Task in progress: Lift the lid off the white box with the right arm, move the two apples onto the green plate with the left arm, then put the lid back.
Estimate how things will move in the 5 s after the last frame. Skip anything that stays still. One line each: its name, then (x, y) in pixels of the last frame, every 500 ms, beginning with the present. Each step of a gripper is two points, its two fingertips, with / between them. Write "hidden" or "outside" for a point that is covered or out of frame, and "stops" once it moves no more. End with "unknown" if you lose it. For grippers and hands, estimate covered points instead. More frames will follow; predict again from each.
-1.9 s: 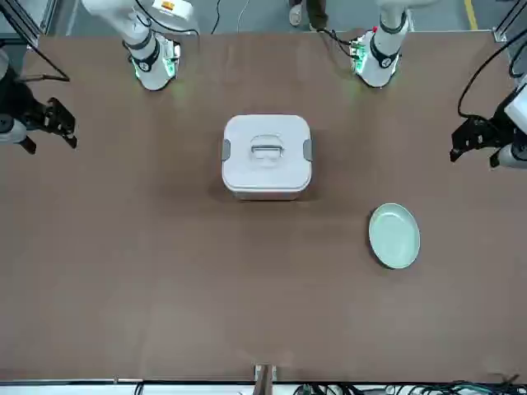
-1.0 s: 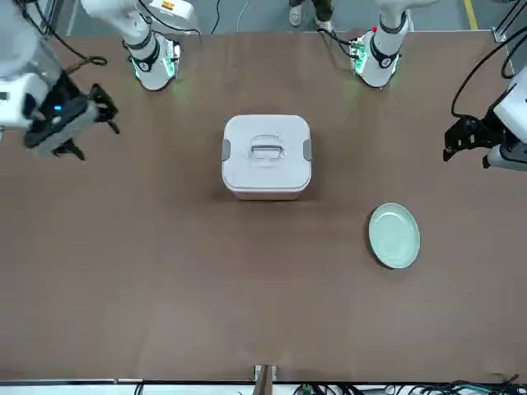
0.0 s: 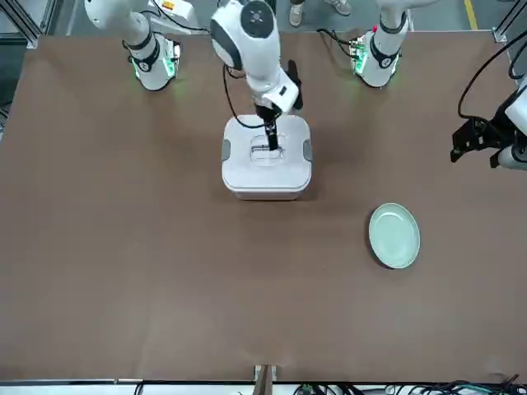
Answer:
white lid with handle: (267, 152) (267, 152) (267, 152) (267, 152) (267, 152) (267, 152) (267, 152) (266, 151) (245, 167) (217, 185) (198, 187)
left gripper: (273, 138)/(273, 150) (267, 142)/(267, 155) (263, 145)/(262, 159) (262, 148)/(261, 161) (262, 149)/(261, 164) (262, 150)/(260, 162) (260, 150)/(259, 158) (259, 147)/(257, 153) (237, 158)/(234, 163) (208, 173)/(204, 178) (187, 177)/(184, 182)
right gripper: (453, 161)/(492, 167) (452, 162)/(491, 168) (450, 162)/(489, 168) (449, 163)/(487, 167) (448, 163)/(486, 167) (448, 162)/(485, 166) (447, 161)/(485, 165) (447, 160)/(484, 163) (442, 160)/(479, 161) (412, 157)/(448, 157) (350, 149)/(384, 149)

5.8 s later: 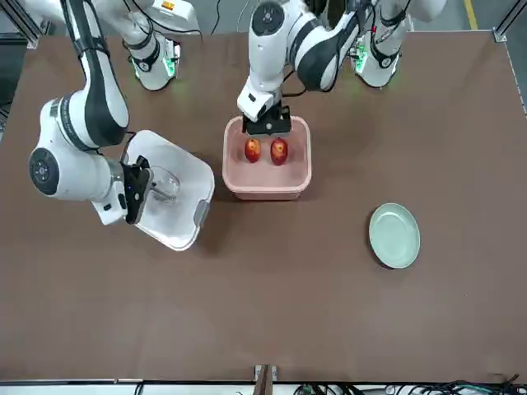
white lid with handle: (168, 190) (165, 190) (161, 191) (155, 194) (151, 196) (150, 198) (148, 198) (144, 199) (142, 198) (140, 198) (138, 198)
red apple: (253, 150) (253, 150) (253, 150) (253, 150) (253, 150) (252, 148) (267, 147) (330, 182) (357, 206) (383, 231) (404, 250)
left gripper: (155, 184)/(152, 188) (154, 185)/(152, 189) (152, 186)/(151, 191) (148, 189)/(146, 194) (144, 192)/(142, 196) (142, 193)/(141, 197) (141, 194)/(139, 198) (138, 194)/(136, 198) (135, 194)/(134, 198) (133, 193)/(131, 197) (130, 193)/(129, 197)
right gripper: (251, 137)/(280, 137) (245, 145)/(272, 145) (240, 152)/(265, 152) (242, 152)/(264, 152) (243, 153)/(263, 153) (243, 149)/(262, 149) (256, 146)/(278, 146) (319, 180)/(341, 183) (346, 203)/(367, 209) (372, 227)/(392, 234) (386, 240)/(406, 249)

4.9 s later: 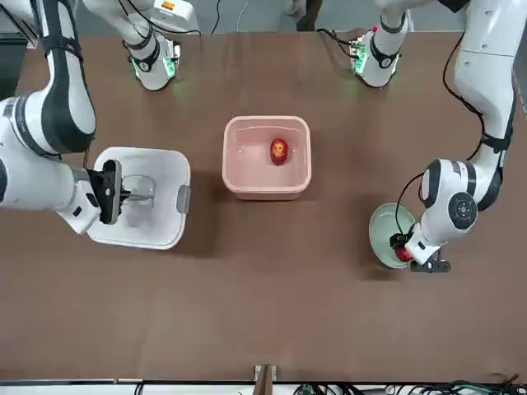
white lid with handle: (138, 197) (135, 201) (131, 205) (129, 208) (135, 206) (142, 206) (148, 205) (152, 205) (155, 205) (158, 205) (165, 202)
red apple: (279, 151) (279, 151) (279, 151) (279, 151) (279, 151) (279, 151) (279, 151) (279, 152) (289, 160) (306, 173) (333, 189)
left gripper: (131, 193)/(129, 197) (127, 196)/(126, 200) (124, 199)/(122, 203) (122, 202)/(121, 206) (128, 202)/(126, 206) (135, 202)/(133, 206) (141, 201)/(139, 206) (145, 201)/(144, 206) (148, 202)/(147, 206) (151, 202)/(150, 206) (161, 200)/(160, 204)
right gripper: (394, 245)/(413, 255) (358, 217)/(380, 225) (322, 189)/(348, 195) (288, 163)/(318, 168) (267, 152)/(296, 155) (266, 152)/(292, 153) (269, 153)/(290, 153) (270, 154)/(289, 154) (279, 160)/(299, 162) (296, 169)/(317, 175) (322, 184)/(344, 192)

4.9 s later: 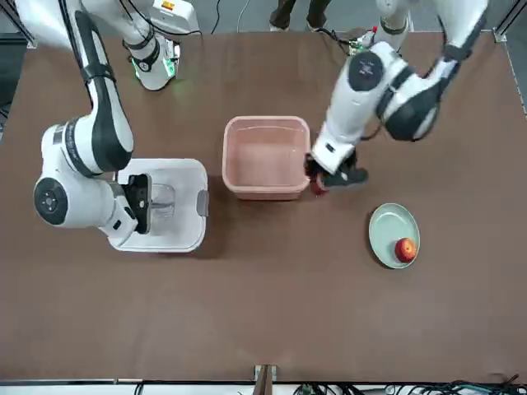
white lid with handle: (160, 205) (188, 191) (223, 172) (250, 158) (260, 156) (266, 153) stops
red apple: (320, 183) (374, 211) (390, 221) (395, 238) (392, 242) (389, 235) (390, 231) stops
left gripper: (154, 202)/(153, 207) (189, 189)/(188, 193) (221, 170)/(220, 175) (242, 160)/(240, 165) (252, 158)/(250, 164) (257, 155)/(256, 160) (259, 155)/(257, 160) (259, 153)/(257, 163) (259, 151)/(256, 165) (254, 160)/(252, 174) (212, 178)/(207, 192)
right gripper: (310, 177)/(331, 185) (363, 207)/(385, 214) (379, 216)/(402, 224) (385, 232)/(406, 242) (382, 237)/(402, 246) (379, 231)/(399, 239) (379, 229)/(401, 238) (392, 228)/(418, 238) (408, 202)/(441, 211) (421, 164)/(455, 173) (425, 147)/(461, 154)

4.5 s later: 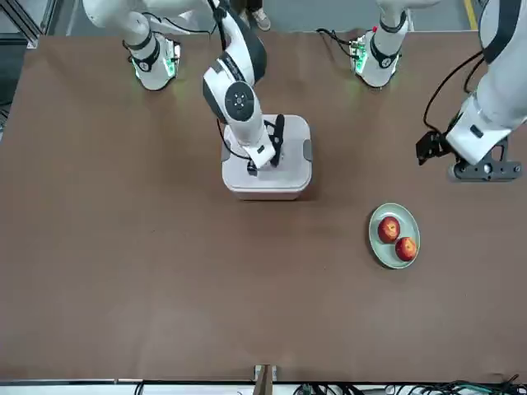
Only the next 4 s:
left gripper: (254, 160)/(252, 174) (212, 178)/(207, 192) (145, 189)/(126, 202) (77, 201)/(44, 212) (64, 189)/(28, 196) (64, 171)/(27, 174) (64, 153)/(27, 151) stops
right gripper: (421, 164)/(455, 173) (425, 147)/(461, 154) (423, 159)/(460, 163) (422, 170)/(459, 172) (431, 178)/(469, 178) (443, 183)/(482, 184) (455, 189)/(495, 190) stops

